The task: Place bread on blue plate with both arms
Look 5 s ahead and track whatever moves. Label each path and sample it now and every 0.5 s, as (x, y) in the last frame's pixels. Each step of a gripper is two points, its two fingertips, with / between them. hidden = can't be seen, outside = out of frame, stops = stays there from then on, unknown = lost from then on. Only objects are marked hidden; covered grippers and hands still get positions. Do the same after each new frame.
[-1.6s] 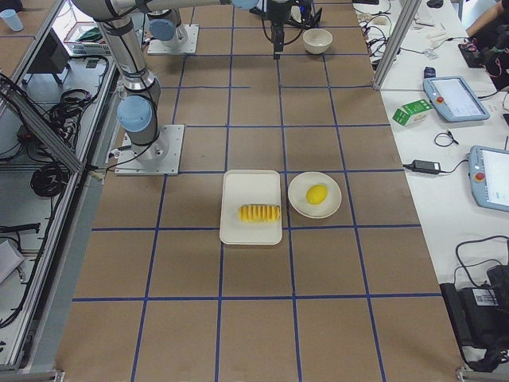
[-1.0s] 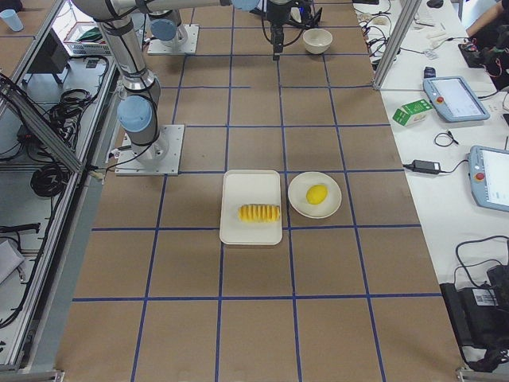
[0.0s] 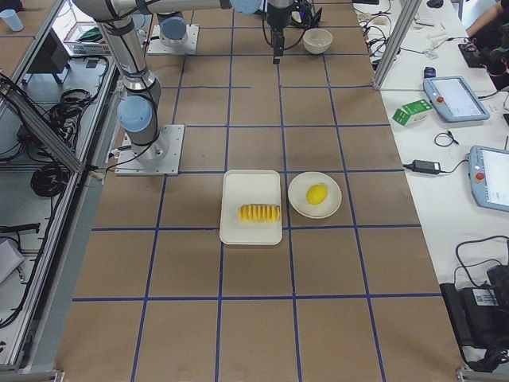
yellow ridged bread: (259, 213) (259, 213) (259, 213) (259, 213) (259, 213) (259, 213) (259, 213) (259, 212) (259, 211) (261, 187) (265, 157)
robot's right gripper: (274, 48)/(276, 63) (275, 71)/(279, 89) (271, 128)/(274, 149) (259, 166)/(258, 189) (265, 194)/(266, 216) (263, 200)/(264, 221) (258, 200)/(258, 221) (260, 207)/(261, 225) (259, 209)/(259, 213) (260, 189)/(260, 192) (266, 153)/(267, 156)

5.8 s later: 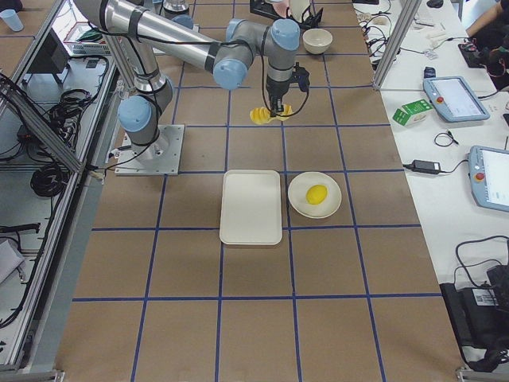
yellow ridged bread: (271, 114) (270, 106) (270, 103) (269, 100) (268, 97) (271, 89) (277, 81) (280, 76) (283, 79) (285, 83) (285, 84)
blue plate: hidden (298, 22) (293, 55) (289, 71) (285, 82) (284, 86) stops
robot's left gripper: outside (286, 4)/(286, 4) (286, 41)/(286, 41) (282, 60)/(282, 60) (281, 70)/(281, 70) (281, 71)/(282, 72) (288, 48)/(292, 54) (288, 5)/(292, 15) outside outside outside
robot's right gripper: (273, 113)/(273, 115) (273, 105)/(273, 107) (272, 102)/(273, 104) (271, 102)/(272, 104) (270, 97)/(270, 99) (271, 89)/(272, 91) (278, 81)/(278, 83) (282, 76)/(282, 77) (285, 80)/(285, 82) (282, 72)/(285, 82) (282, 57)/(289, 72)

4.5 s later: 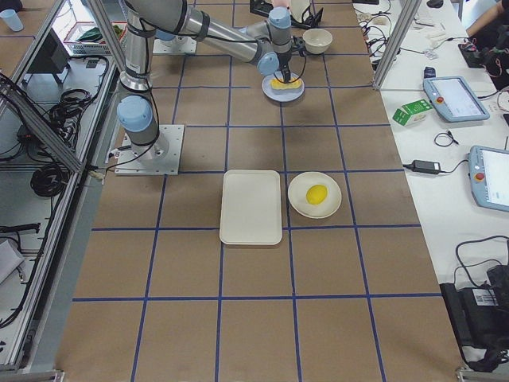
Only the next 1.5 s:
robot's right gripper: (282, 71)/(286, 82) (282, 57)/(288, 71) (273, 64)/(277, 79) (273, 53)/(278, 68)

